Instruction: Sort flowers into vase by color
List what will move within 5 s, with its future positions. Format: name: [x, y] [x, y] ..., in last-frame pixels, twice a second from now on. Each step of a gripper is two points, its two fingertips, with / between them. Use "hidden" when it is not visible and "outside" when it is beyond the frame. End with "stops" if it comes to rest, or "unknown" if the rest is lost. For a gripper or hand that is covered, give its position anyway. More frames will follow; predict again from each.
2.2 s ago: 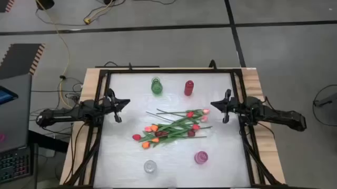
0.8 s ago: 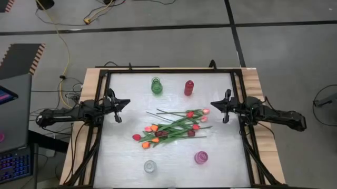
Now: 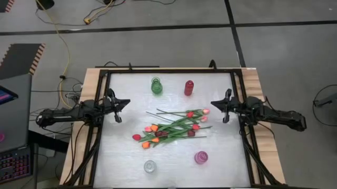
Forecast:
orange tulip: [173, 124] [173, 124] [173, 124] [173, 124] [173, 124] [173, 124] [173, 124] [173, 123] [171, 121] [162, 115] [152, 98]
robot's right gripper: [211, 103]/[211, 102] [213, 101]/[213, 98] [213, 104]/[213, 98] [201, 112]/[201, 105] [195, 119]/[195, 113] [195, 123]/[195, 117] [196, 124]/[196, 118] [196, 122]/[196, 120] [194, 120]/[194, 120] [187, 115]/[187, 114] [178, 102]/[178, 101]

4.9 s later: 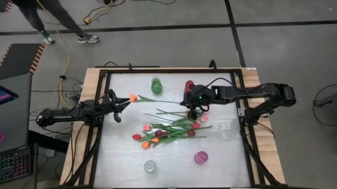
orange tulip: [153, 100] [145, 87] [141, 87] [138, 87] [137, 85] [136, 88] [139, 82] [141, 76] [142, 70] [147, 71] [151, 74]
robot's left gripper: [130, 100]/[131, 102] [127, 96]/[128, 100] [129, 94]/[131, 99] [142, 88]/[144, 94] [146, 84]/[148, 89] [147, 86]/[147, 86] [148, 81]/[148, 81] [148, 70]/[148, 70] [148, 70]/[148, 70] [153, 74]/[153, 74] [154, 74]/[155, 75]
robot's right gripper: [180, 104]/[180, 104] [172, 95]/[172, 94] [169, 92]/[170, 91] [163, 94]/[164, 93] [163, 93]/[163, 93] [163, 94]/[163, 93] [169, 96]/[170, 90] [172, 98]/[172, 91] stops

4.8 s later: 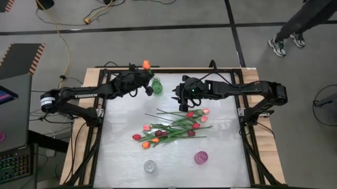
pinkish-red tulip: [177, 122] [177, 122] [177, 122] [177, 122] [177, 122] [177, 122] [177, 122] [177, 122] [177, 122] [180, 119] [187, 112]
robot's left gripper: [154, 74]/[154, 75] [150, 72]/[153, 76] [140, 76]/[143, 81] [143, 98]/[144, 103] [149, 110]/[149, 115] [152, 108]/[153, 114] [159, 112]/[159, 117] [159, 114]/[159, 119] [158, 116]/[158, 119] [158, 118]/[158, 118] [167, 115]/[167, 115]
robot's right gripper: [172, 98]/[173, 92] [172, 98]/[173, 92] [173, 99]/[174, 92] [175, 107]/[176, 100] [176, 115]/[176, 109] [175, 121]/[175, 115] [175, 121]/[175, 115] [175, 121]/[175, 115] [175, 121]/[175, 115] [177, 121]/[177, 115] [182, 116]/[183, 109]

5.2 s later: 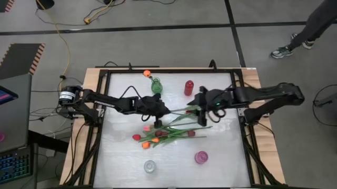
pinkish-red tulip: [190, 108] [197, 90] [197, 79] [201, 85] [201, 88] [201, 91] [201, 93] [201, 94] [202, 87] [204, 76] [204, 74]
robot's left gripper: [171, 112]/[171, 112] [175, 101]/[175, 101] [177, 95]/[177, 95] [178, 100]/[178, 100] [178, 102]/[178, 102] [178, 103]/[178, 103] [178, 103]/[178, 103] [178, 101]/[178, 104] [164, 102]/[165, 108] [164, 114]/[164, 119] [170, 116]/[170, 121]
robot's right gripper: [188, 111]/[189, 105] [205, 100]/[207, 94] [200, 109]/[202, 103] [191, 98]/[194, 93] [187, 99]/[189, 93] [187, 98]/[189, 93] [188, 96]/[188, 95] [188, 96]/[188, 95] [191, 91]/[191, 90] [196, 77]/[196, 77] [198, 77]/[198, 76]

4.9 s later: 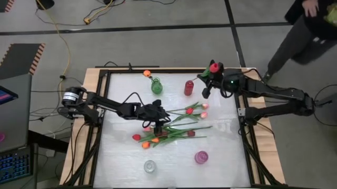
pinkish-red tulip: [204, 74] [203, 74] [198, 77] [195, 79] [192, 81] stops
robot's right gripper: [197, 77]/[198, 76] [198, 76]/[198, 76] [193, 80]/[193, 79] [192, 81]/[193, 80] [194, 84]/[195, 82] [193, 86]/[196, 80] [202, 91]/[205, 85] [205, 100]/[208, 94] [198, 112]/[201, 106] [194, 115]/[197, 109] [193, 115]/[195, 108]

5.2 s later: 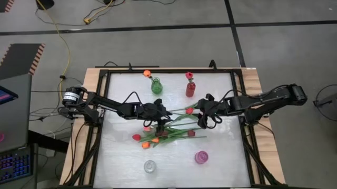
red tulip: [175, 120] [175, 120] [175, 120] [175, 120] [175, 121] [179, 120] [179, 112] [179, 102] [181, 101] stops
robot's left gripper: [172, 115]/[173, 120] [172, 116]/[173, 120] [174, 119]/[175, 123] [174, 117]/[176, 122] [174, 119]/[174, 120] [177, 119]/[177, 119] [177, 113]/[177, 113] [176, 103]/[176, 103] [180, 102]/[180, 102] stops
robot's right gripper: [193, 115]/[195, 108] [193, 115]/[195, 108] [192, 115]/[194, 108] [192, 114]/[194, 108] [192, 114]/[194, 108] [192, 114]/[194, 108] [192, 115]/[194, 108] [194, 114]/[196, 108] [184, 106]/[186, 100] [180, 103]/[183, 97] [181, 100]/[182, 100]

